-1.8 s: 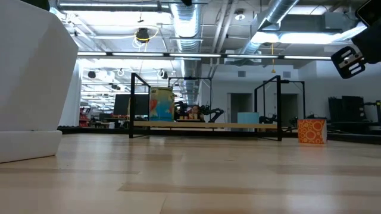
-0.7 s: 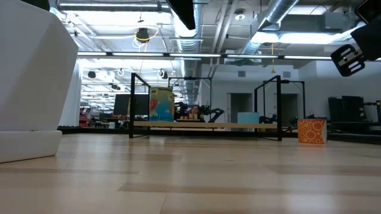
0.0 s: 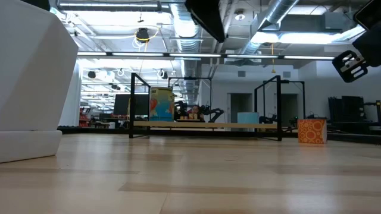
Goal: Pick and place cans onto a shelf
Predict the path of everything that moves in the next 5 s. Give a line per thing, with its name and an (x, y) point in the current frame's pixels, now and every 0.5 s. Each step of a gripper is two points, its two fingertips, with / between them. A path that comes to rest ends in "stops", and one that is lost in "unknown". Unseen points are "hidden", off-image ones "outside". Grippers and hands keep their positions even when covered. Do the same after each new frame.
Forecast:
green beans can: hidden hidden hidden hidden hidden hidden hidden hidden hidden (364, 102) (333, 106)
robot's left gripper: (222, 42)/(223, 41) (221, 70)/(221, 69) (236, 86)/(237, 84) (241, 90)/(241, 89) (218, 109)/(217, 109) (193, 111)/(191, 111) (162, 99)/(160, 99) (170, 73)/(167, 70) (167, 69)/(165, 66) (160, 39)/(158, 35) (148, 44)/(145, 41)
robot's right gripper: (359, 42)/(356, 45) (358, 48)/(355, 50) (358, 49)/(355, 51) (359, 12)/(355, 14) outside outside outside outside outside outside outside

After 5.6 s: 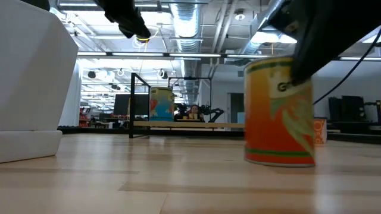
green beans can: (279, 112) (230, 117) (227, 117) (224, 117) (218, 118) (212, 112) (197, 93) (191, 96) (190, 101) (191, 102) (191, 104)
robot's left gripper: (150, 35)/(149, 35) (164, 26)/(164, 25) (161, 31)/(160, 30) (160, 32)/(159, 31) (159, 33)/(158, 33) (158, 34)/(158, 33) (156, 36)/(156, 35) (154, 38)/(154, 37) stops
robot's right gripper: (294, 78)/(292, 79) (227, 88)/(226, 88) (284, 19)/(281, 20) (245, 67)/(236, 67) (229, 97)/(224, 94) (218, 92)/(218, 92) (197, 64)/(197, 64) (193, 74)/(193, 74) (191, 83)/(191, 83) stops

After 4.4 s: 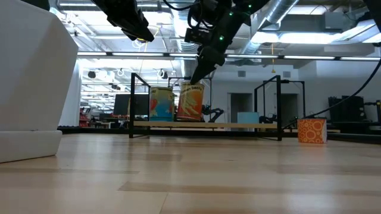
robot's right gripper: (191, 84)/(191, 83) (192, 84)/(192, 83) (195, 80)/(194, 79) (198, 102)/(197, 101) (193, 101)/(193, 101) (189, 99)/(189, 99) (182, 94)/(182, 93) (187, 95)/(187, 95) (189, 96)/(189, 96) (192, 96)/(192, 95) (275, 40)/(275, 41)

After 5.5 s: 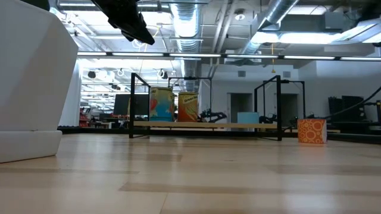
green can with orange fruit: hidden hidden hidden (307, 132) (249, 131) (244, 131) (244, 131) (244, 131) (244, 131) (244, 131) (225, 130)
yellow pineapple rings can: hidden hidden hidden hidden hidden hidden hidden (263, 142) (243, 141) (223, 139) (222, 139)
robot's right gripper: outside outside outside (335, 117)/(335, 117) outside outside (121, 68)/outside outside (317, 136)/(317, 136) (252, 121)/(252, 121) (235, 147)/(235, 147)

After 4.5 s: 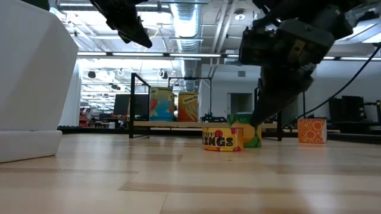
green can with orange fruit: (244, 131) (225, 130) (219, 130) (218, 130) (221, 130) (223, 130) (222, 130) (221, 118) (220, 99) (216, 104) (213, 109)
robot's left gripper: (151, 46)/(151, 45) (150, 47)/(150, 46) (149, 48)/(148, 48) (148, 48)/(148, 48) (147, 50)/(146, 49) (147, 50)/(146, 49) (146, 50)/(146, 49) (147, 50)/(146, 49) (146, 50)/(146, 50) (144, 52)/(144, 51) (145, 53)/(145, 53)
robot's right gripper: (252, 121)/(252, 121) (235, 147)/(235, 147) (207, 99)/(207, 99) (218, 102)/(215, 102) (228, 115)/(223, 112) (225, 108)/(221, 107) (230, 118)/(225, 117) (227, 121)/(226, 120) (219, 90)/(219, 90) (213, 90)/(213, 90) (209, 100)/(209, 100)

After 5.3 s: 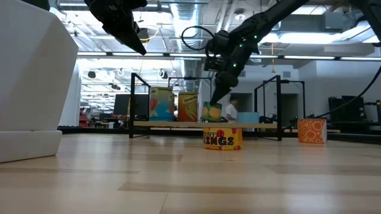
orange circle-patterned can: (312, 131) (312, 131) (312, 131) (312, 131) (312, 131) (311, 131) (309, 131) (286, 122) (249, 108) (219, 98) (218, 107)
robot's right gripper: (210, 105)/(210, 105) (213, 106)/(213, 106) (212, 105)/(212, 105) (238, 69)/(237, 71) (295, 71)/(294, 71) (307, 108)/(308, 108) (313, 126)/(314, 124) (315, 123)/(315, 123) (262, 69)/(262, 69) (219, 97)/(219, 97) (214, 107)/(214, 106)

